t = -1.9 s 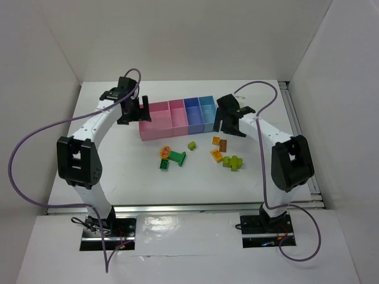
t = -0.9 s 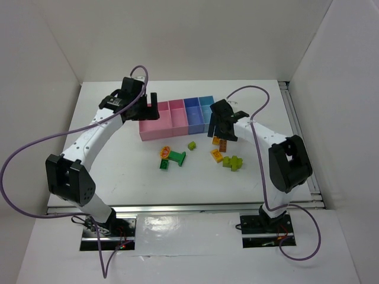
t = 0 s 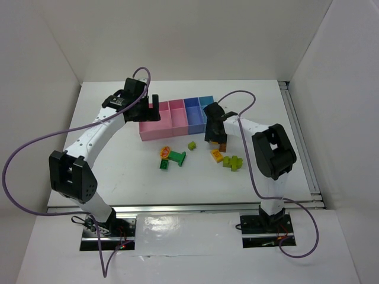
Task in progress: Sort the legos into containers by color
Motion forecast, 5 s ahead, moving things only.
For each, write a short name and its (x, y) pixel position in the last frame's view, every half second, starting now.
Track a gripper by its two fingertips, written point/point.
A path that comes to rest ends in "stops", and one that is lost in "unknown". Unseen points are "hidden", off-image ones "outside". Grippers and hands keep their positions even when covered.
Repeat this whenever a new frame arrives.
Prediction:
small yellow square brick: (214, 141) hidden (207, 112) (205, 112) (205, 112) (205, 112) (206, 111) (207, 109) hidden hidden hidden
long yellow brick: (217, 156) (217, 156) (217, 156) (217, 156) (217, 156) (215, 149) (211, 124) (214, 115) stops
robot's left gripper: (137, 118)/(157, 118) (137, 118)/(157, 118) (138, 126)/(157, 125) (137, 125)/(156, 124) (137, 128)/(156, 126) (137, 128)/(157, 126) (138, 128)/(157, 127) (138, 125)/(157, 124) (138, 128)/(157, 127) (139, 121)/(158, 122) (142, 117)/(161, 119)
robot's right gripper: (209, 141)/(219, 142) (209, 133)/(215, 134) (202, 102)/(215, 104) (211, 134)/(225, 134) (208, 153)/(222, 151) (212, 156)/(218, 155) (206, 106)/(212, 106) (204, 118)/(218, 118) (187, 145)/(202, 141) (188, 147)/(198, 144) (189, 134)/(196, 133)

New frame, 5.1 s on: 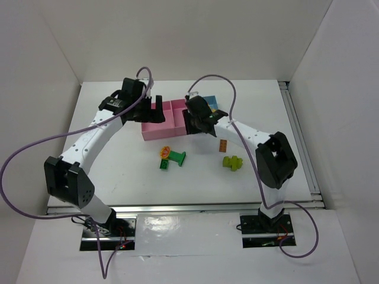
brown flat brick: (223, 146) (223, 146) (223, 146) (223, 145) (223, 144) hidden (193, 116) stops
dark green brick: (164, 164) (164, 164) (164, 164) (164, 164) (164, 164) (164, 164) (164, 164) (164, 164) (164, 164) (163, 161) (161, 148)
robot's left gripper: (142, 118)/(161, 119) (139, 122)/(158, 120) (140, 132)/(158, 130) (144, 138)/(163, 137) (145, 137)/(163, 136) (147, 132)/(166, 131) (148, 127)/(167, 125) (150, 134)/(163, 133) (154, 163)/(168, 164) (159, 164)/(164, 165) (158, 148)/(161, 148)
robot's right gripper: (188, 129)/(195, 127) (177, 109)/(189, 107) (206, 126)/(223, 127) (217, 146)/(232, 148) (220, 144)/(226, 145) (208, 104)/(214, 106) (194, 108)/(204, 109) (205, 119)/(215, 119) (205, 134)/(218, 134) (204, 133)/(217, 132) (205, 131)/(218, 130)

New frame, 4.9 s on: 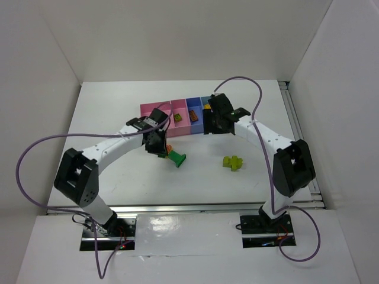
dark green brick: (162, 154) (158, 120) (155, 127) (155, 127) (155, 127) (155, 127) (155, 127) (155, 127) (155, 127) (155, 127) hidden
round orange-yellow printed brick: (166, 151) (166, 151) (166, 151) (166, 151) (166, 151) (166, 151) hidden hidden (179, 157) stops
green square brick: (177, 159) (177, 159) (177, 159) (177, 159) (177, 159) (177, 159) (177, 161) (167, 163) (166, 157) stops
green flat rectangular brick: (181, 161) (181, 161) (181, 161) (181, 161) (181, 161) (181, 161) (180, 164) (169, 166) (161, 158) stops
robot's left gripper: (159, 153)/(162, 153) (154, 118)/(158, 118) (148, 125)/(164, 123) (128, 146)/(144, 141) (128, 147)/(142, 139) (135, 147)/(148, 140) (135, 148)/(149, 141) (128, 148)/(143, 141) (132, 145)/(147, 139) (142, 150)/(156, 146) (153, 159)/(165, 158)
robot's right gripper: (205, 132)/(218, 131) (209, 125)/(221, 125) (212, 134)/(225, 134) (170, 149)/(182, 140) (169, 157)/(179, 148) (172, 158)/(177, 154) (171, 167)/(185, 160) (163, 172)/(175, 165) (174, 158)/(187, 152) (179, 156)/(192, 147) (189, 144)/(204, 138)

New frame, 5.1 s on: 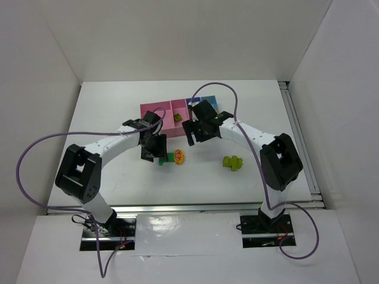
round orange-yellow printed brick: (179, 157) (179, 158) (178, 159) (178, 160) (178, 160) (179, 159) (178, 152) (179, 154) (179, 153) (179, 152) (190, 150)
green square brick: (166, 157) (166, 156) hidden hidden hidden (166, 153) (167, 149) (166, 151) (163, 147) (158, 144) (158, 149)
green flat rectangular brick: (161, 158) (162, 154) hidden hidden (161, 153) (162, 152) (163, 148) (160, 150) (157, 147) (152, 144) (154, 147)
robot's left gripper: (153, 160)/(165, 160) (153, 161)/(159, 161) (156, 160)/(163, 160) (160, 160)/(163, 160) (149, 161)/(156, 159) (147, 161)/(159, 154) (157, 153)/(166, 145) (166, 154)/(171, 147) (170, 149)/(171, 146) (160, 145)/(163, 143) (153, 151)/(162, 145)
robot's right gripper: (189, 143)/(204, 138) (185, 147)/(199, 142) (176, 161)/(189, 152) (170, 163)/(183, 154) (171, 166)/(183, 157) (173, 163)/(183, 155) (173, 157)/(183, 148) (173, 160)/(183, 151) (173, 158)/(183, 149) (174, 157)/(185, 148) (184, 154)/(196, 147)

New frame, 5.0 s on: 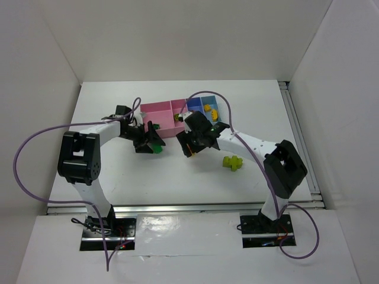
round orange-yellow printed brick: (191, 150) (191, 150) (186, 143) (184, 142) (183, 142) (184, 137) (195, 123) (208, 115) (209, 116) hidden hidden
small green square brick: hidden hidden hidden hidden hidden (165, 132) (158, 119) (159, 119) (165, 119) hidden hidden
green square brick: (158, 149) (164, 142) stops
green flat rectangular brick: (154, 147) (159, 140) stops
robot's left gripper: (153, 152)/(163, 145) (158, 142)/(165, 135) (172, 144)/(178, 138) (179, 144)/(182, 138) (179, 142)/(180, 139) (171, 134)/(172, 132) (154, 115)/(157, 113) (145, 116)/(159, 109) (148, 120)/(159, 117) (152, 137)/(166, 137) (154, 138)/(160, 138)
robot's right gripper: (185, 153)/(196, 147) (184, 155)/(195, 148) (179, 148)/(190, 141) (177, 147)/(187, 139) (176, 146)/(186, 139) (177, 144)/(188, 137) (195, 118)/(209, 116) (204, 111)/(218, 111) (205, 115)/(220, 116) (198, 134)/(214, 132) (200, 135)/(216, 133)

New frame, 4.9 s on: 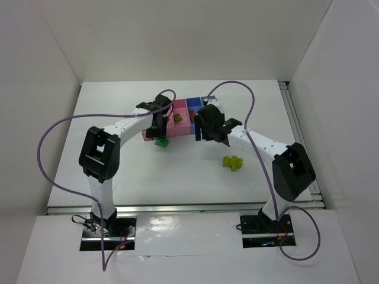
green square brick: (163, 143) (165, 141) (176, 137) (183, 140) hidden hidden hidden hidden (189, 134) (182, 134) (180, 136)
green flat rectangular brick: (159, 140) (159, 140) (170, 136) hidden hidden (178, 139) (170, 134) (161, 124) (154, 117) hidden hidden
robot's left gripper: (153, 139)/(161, 139) (161, 136)/(161, 136) (169, 132)/(169, 132) (177, 133)/(177, 133) (179, 133)/(179, 133) (179, 132)/(179, 132) (172, 129)/(172, 129) (153, 109)/(153, 109) (151, 113)/(163, 110) (173, 133)/(179, 133) (175, 133)/(177, 132)
robot's right gripper: (200, 135)/(216, 133) (202, 135)/(217, 133) (184, 143)/(198, 136) (177, 147)/(190, 136) (182, 145)/(191, 139) (183, 145)/(189, 141) (185, 140)/(191, 136) (189, 141)/(196, 138) (189, 138)/(196, 136) (180, 140)/(184, 137) (179, 140)/(182, 138)

